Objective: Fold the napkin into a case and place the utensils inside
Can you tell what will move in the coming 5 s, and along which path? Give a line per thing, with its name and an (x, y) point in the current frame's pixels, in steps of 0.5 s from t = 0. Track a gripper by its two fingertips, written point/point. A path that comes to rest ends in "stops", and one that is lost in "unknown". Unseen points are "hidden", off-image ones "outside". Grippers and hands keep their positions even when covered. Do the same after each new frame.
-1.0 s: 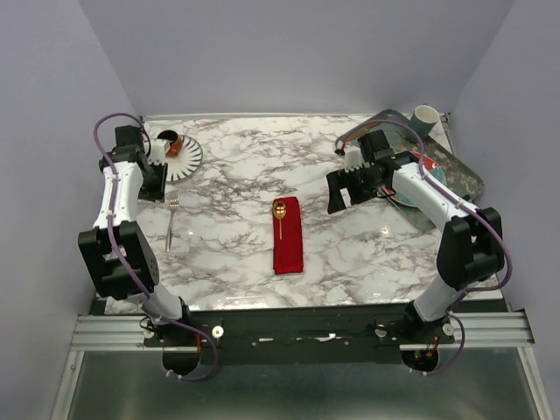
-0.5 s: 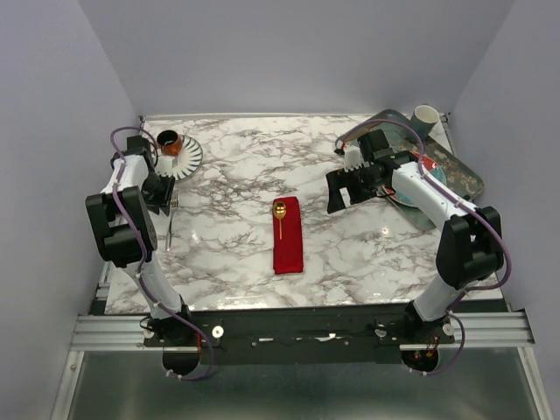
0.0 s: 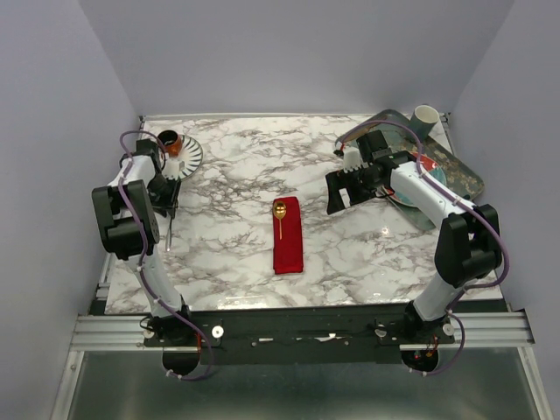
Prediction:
silver fork: (172, 220) (174, 220) (240, 181) (292, 195) (291, 194) (291, 204) (290, 211) (289, 218) (288, 226) (288, 231) (288, 235)
robot's left gripper: (166, 215)/(174, 216) (178, 216)/(178, 216) (238, 170)/(238, 170) (292, 185)/(292, 185) (290, 185)/(290, 185) (291, 198)/(291, 198) (290, 210)/(290, 210) (290, 215)/(290, 215) (289, 222)/(289, 222) (289, 224)/(289, 224) (290, 228)/(290, 228)
robot's right gripper: (329, 211)/(350, 204) (329, 212)/(350, 205) (329, 212)/(350, 205) (329, 212)/(350, 205) (329, 212)/(350, 205) (329, 212)/(350, 205) (329, 212)/(350, 205) (328, 212)/(349, 205) (316, 214)/(328, 214) (306, 211)/(315, 213) (301, 209)/(309, 212)

